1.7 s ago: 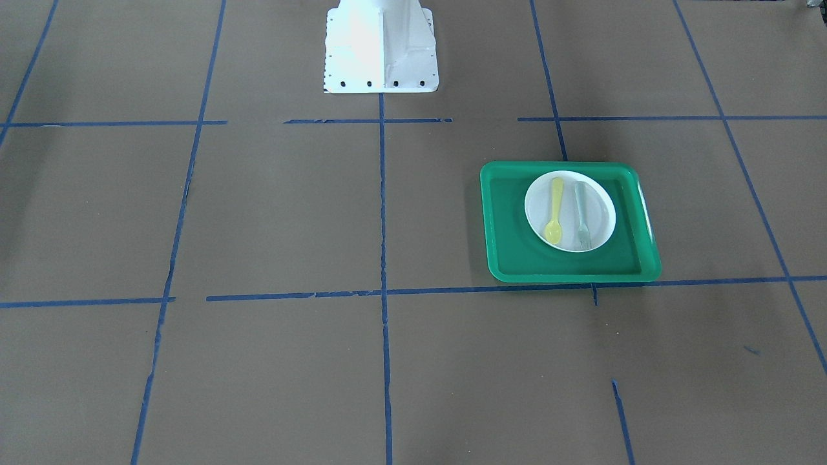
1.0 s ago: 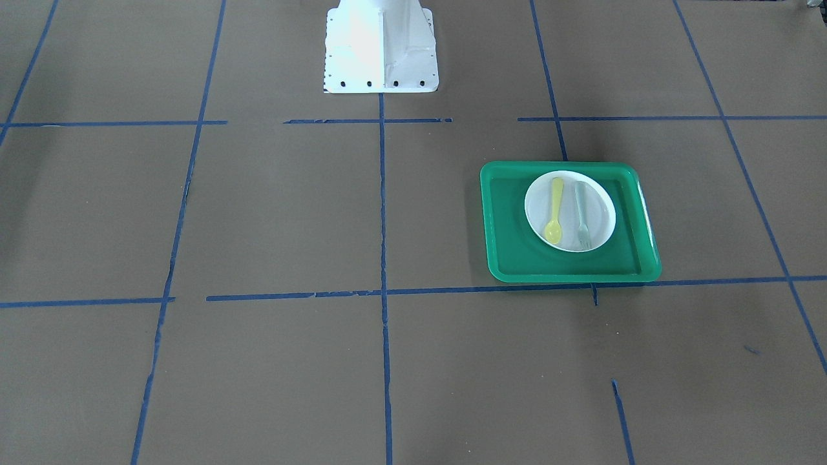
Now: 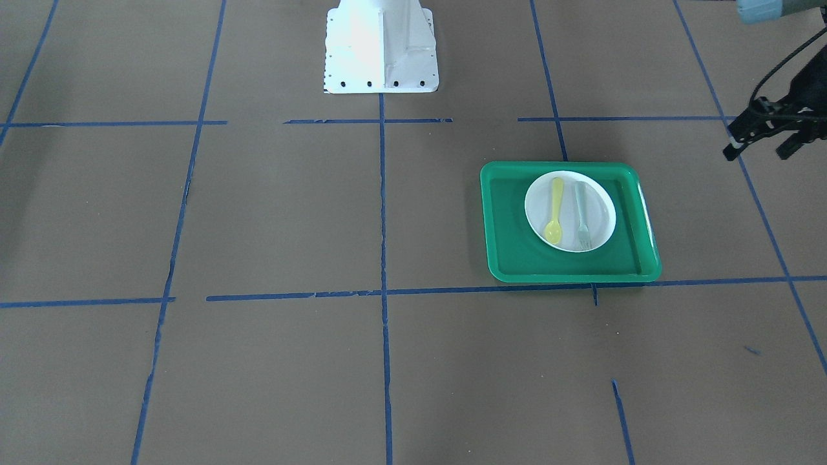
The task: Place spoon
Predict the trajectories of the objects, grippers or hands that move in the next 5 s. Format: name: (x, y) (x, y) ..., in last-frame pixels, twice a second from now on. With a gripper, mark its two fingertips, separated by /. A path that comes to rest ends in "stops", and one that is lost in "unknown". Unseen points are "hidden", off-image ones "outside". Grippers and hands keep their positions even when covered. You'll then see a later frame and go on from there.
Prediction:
yellow plastic spoon: (554, 214) (554, 214) (554, 214) (554, 214) (554, 214) (556, 212) (558, 209) (561, 206) (553, 203) (538, 204) (524, 207)
robot's left gripper: (781, 156)/(731, 157) (663, 189)/(618, 195) (602, 204)/(562, 207) (578, 206)/(543, 209) (573, 208)/(541, 210) (568, 210)/(544, 211) (559, 210)/(550, 210) (560, 203)/(553, 203) (557, 194)/(550, 194) (532, 199)/(525, 199) (515, 205)/(508, 205)

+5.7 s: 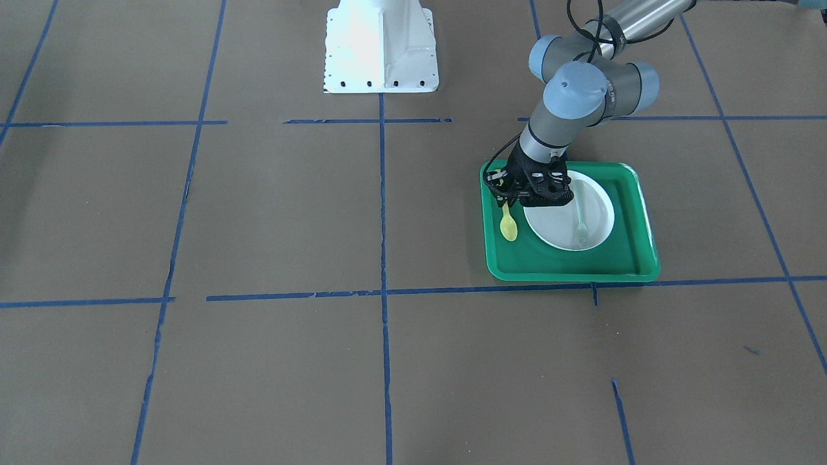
robot's left gripper: (508, 204)/(501, 205) (518, 203)/(495, 203) (560, 191)/(521, 190) (661, 184)/(604, 183) (821, 186)/(754, 180) outside outside outside outside outside outside

